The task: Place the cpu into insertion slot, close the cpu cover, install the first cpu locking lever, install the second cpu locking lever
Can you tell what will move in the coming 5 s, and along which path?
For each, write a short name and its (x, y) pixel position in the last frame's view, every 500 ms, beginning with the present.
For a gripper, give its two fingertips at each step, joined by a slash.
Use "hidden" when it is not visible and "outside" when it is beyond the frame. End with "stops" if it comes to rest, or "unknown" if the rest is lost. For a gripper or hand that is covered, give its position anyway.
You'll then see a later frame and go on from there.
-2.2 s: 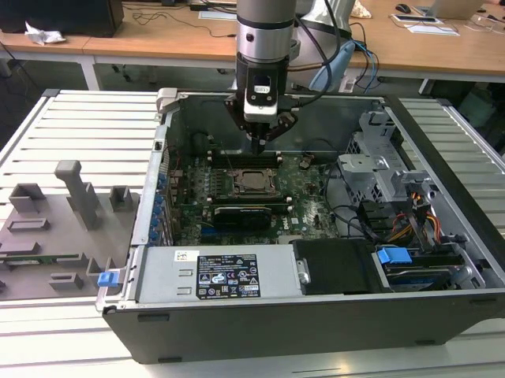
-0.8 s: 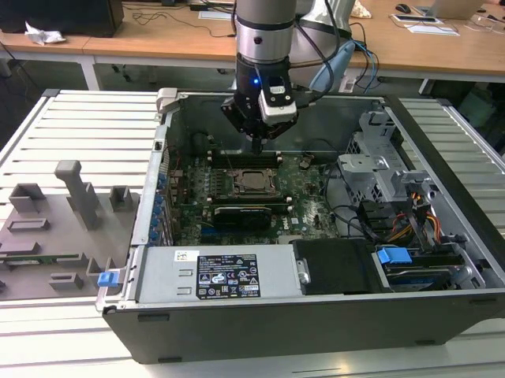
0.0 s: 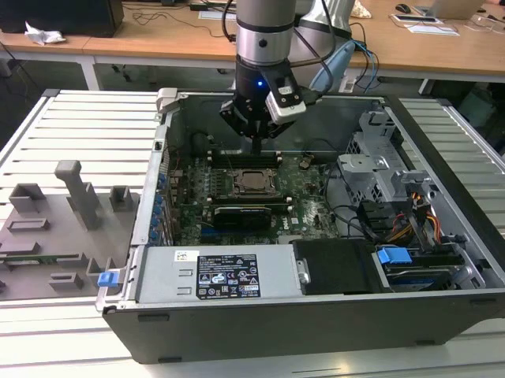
gripper: (256, 154)/(256, 154) (254, 155)/(253, 155) (241, 155)/(241, 155) (236, 157)/(236, 157) (234, 158)/(234, 158) (225, 158)/(225, 158) (219, 158)/(219, 158) (214, 158)/(214, 158) (214, 155)/(214, 155) (214, 153)/(214, 153) (218, 152)/(218, 152)

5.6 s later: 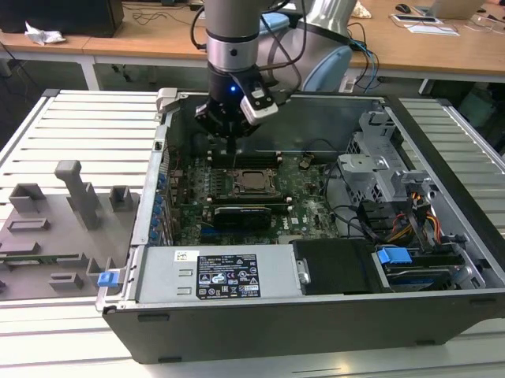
metal CPU locking lever: (235, 158) (248, 162) (250, 163) (250, 163) (250, 163) (250, 164) stops
gripper: (232, 153)/(231, 153) (242, 154)/(242, 154) (246, 154)/(246, 154) (247, 154)/(247, 154) (251, 155)/(251, 155) (252, 158)/(252, 158) (253, 159)/(253, 159) (255, 160)/(255, 160) (258, 161)/(257, 161) stops

